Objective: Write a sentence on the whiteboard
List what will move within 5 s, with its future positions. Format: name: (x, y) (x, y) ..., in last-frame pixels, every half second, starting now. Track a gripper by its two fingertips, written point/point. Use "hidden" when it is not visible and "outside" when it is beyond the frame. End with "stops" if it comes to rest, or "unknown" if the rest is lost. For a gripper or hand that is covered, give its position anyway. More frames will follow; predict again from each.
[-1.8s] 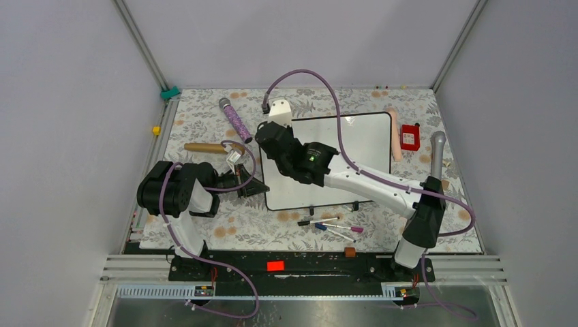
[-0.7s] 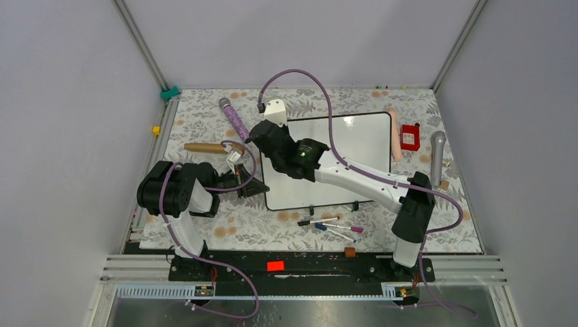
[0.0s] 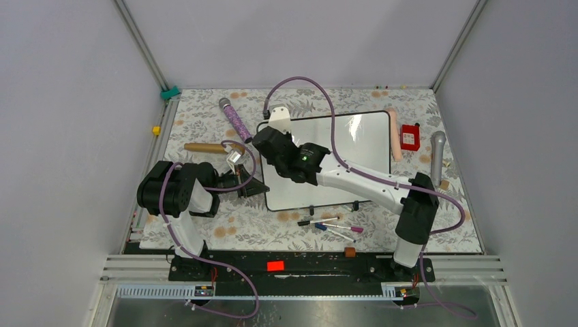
robot's right gripper: (274, 146)/(276, 146) (274, 148)/(277, 147) (277, 139)/(279, 139) (272, 140)/(275, 139) (273, 139)/(275, 138) (278, 138)/(280, 137) (277, 140)/(279, 139) (275, 144)/(278, 144) (279, 143)/(281, 143) (289, 147)/(291, 147) (292, 144)/(294, 144)

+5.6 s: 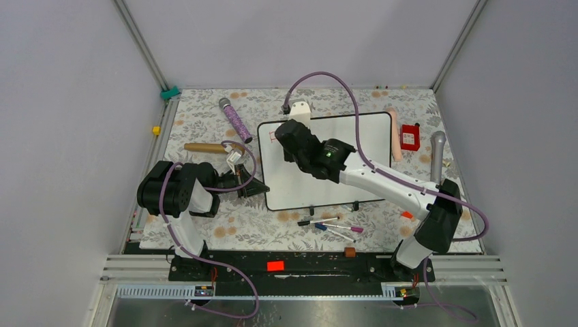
robot's right gripper: (289, 144)/(291, 144) (286, 144)/(288, 144) (286, 149)/(289, 149) (290, 146)/(292, 146) (289, 141)/(292, 141) (293, 149)/(296, 148) (298, 141)/(300, 141) (296, 138)/(298, 137) (297, 136)/(299, 136) (301, 137)/(304, 137) (298, 142)/(300, 142)

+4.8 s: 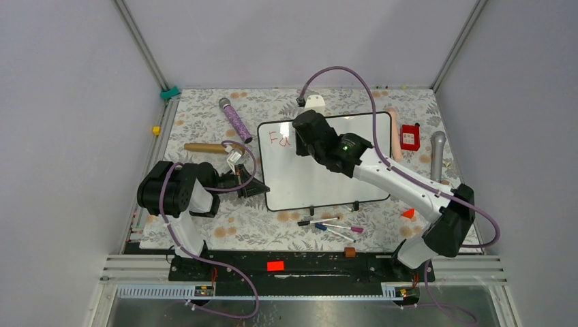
robot's right gripper: (299, 140)/(301, 139) (298, 143)/(300, 142) (299, 148)/(302, 148) (305, 143)/(307, 142) (305, 143)/(307, 143) (311, 142)/(313, 141) (311, 137)/(314, 137) (308, 134)/(310, 134) (307, 139)/(309, 139) (310, 149)/(313, 149) (311, 145)/(313, 145)

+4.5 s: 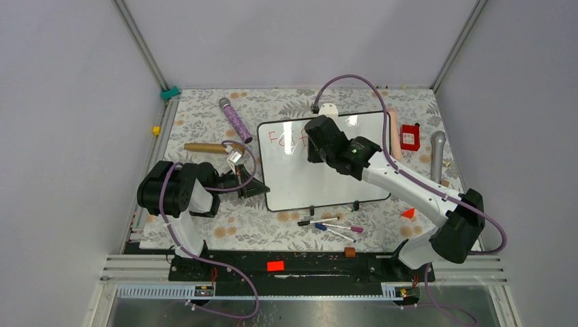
robot's right gripper: (311, 149)/(313, 149) (311, 144)/(313, 144) (315, 131)/(318, 130) (313, 132)/(316, 132) (316, 145)/(319, 145) (315, 140)/(317, 140) (315, 138)/(317, 138) (319, 137)/(321, 137) (321, 144)/(323, 144) (341, 141)/(344, 141) (356, 155)/(359, 155)

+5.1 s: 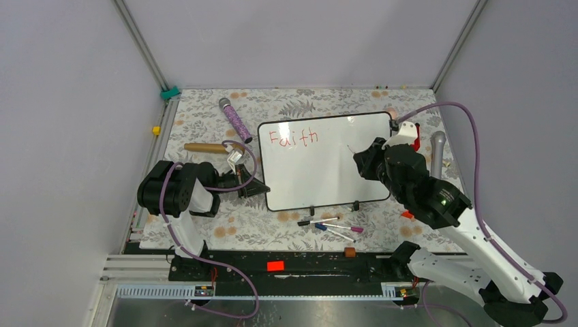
red marker: (355, 154) (343, 114) (332, 92) (324, 96) (335, 103) (339, 113) (339, 124) (335, 134) (332, 133) (334, 130) (334, 129)
robot's right gripper: (356, 154)/(359, 155) (341, 117)/(343, 117) (333, 89)/(335, 90) (324, 97)/(326, 97) (338, 105)/(341, 105) (339, 115)/(342, 115) (341, 129)/(343, 129) (338, 138)/(340, 138) (333, 130)/(335, 130) stops

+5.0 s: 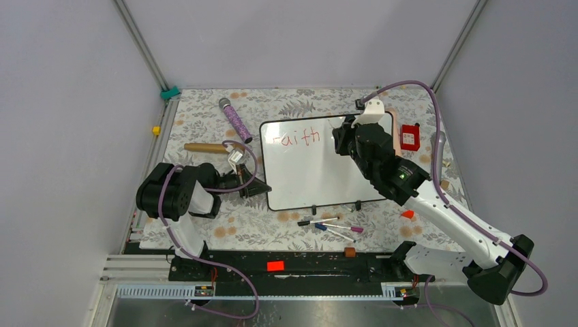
red marker: (334, 129) (332, 130) (319, 149) (299, 153) hidden hidden hidden hidden hidden hidden hidden
robot's right gripper: (335, 130)/(338, 130) (334, 132)/(336, 132) (318, 151)/(320, 151) (300, 163)/(302, 162) (303, 168)/(305, 167) (303, 167)/(305, 167) (300, 165)/(302, 164) (298, 163)/(300, 162) (302, 161)/(304, 161) (302, 159)/(304, 158) (298, 162)/(300, 161)

